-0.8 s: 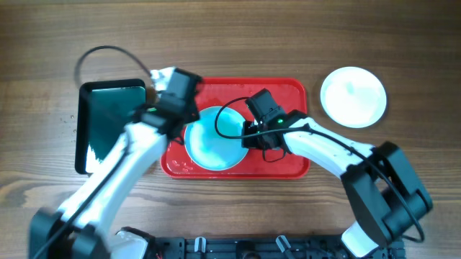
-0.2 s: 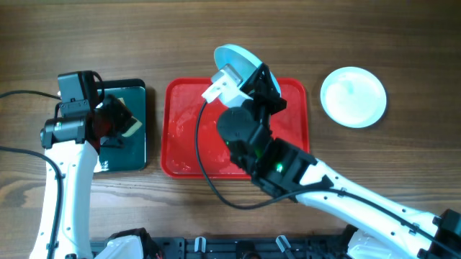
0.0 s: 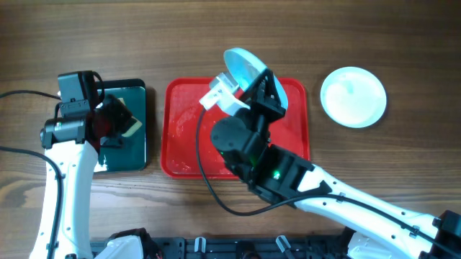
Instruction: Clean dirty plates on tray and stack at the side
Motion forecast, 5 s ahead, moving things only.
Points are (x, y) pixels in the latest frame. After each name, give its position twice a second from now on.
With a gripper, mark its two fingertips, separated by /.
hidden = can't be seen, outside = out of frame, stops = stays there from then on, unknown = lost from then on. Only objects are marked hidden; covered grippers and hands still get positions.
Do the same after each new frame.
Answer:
light blue plate: (256, 80) (339, 83) (354, 96) stops
green and yellow sponge: (125, 118) (125, 118) (125, 116) (119, 125) (113, 134) hidden hidden hidden hidden hidden hidden
robot's left gripper: (118, 116)/(118, 116) (119, 116)/(119, 116) (118, 114)/(118, 114) (100, 136)/(114, 118) (124, 116)/(147, 100) (145, 118)/(175, 103) stops
robot's right gripper: (269, 72)/(269, 71) (369, 103)/(369, 104) (354, 98)/(370, 114) (281, 107)/(309, 113) (325, 149)/(356, 157) (327, 148)/(364, 158) (369, 148)/(403, 170) (326, 132)/(357, 132) (329, 133)/(369, 129) stops

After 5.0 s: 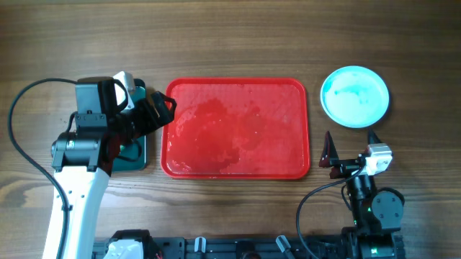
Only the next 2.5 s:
robot's left gripper: (142, 118)/(172, 103) (106, 135)/(142, 120) (118, 138)/(153, 134) (112, 139)/(151, 136) stops

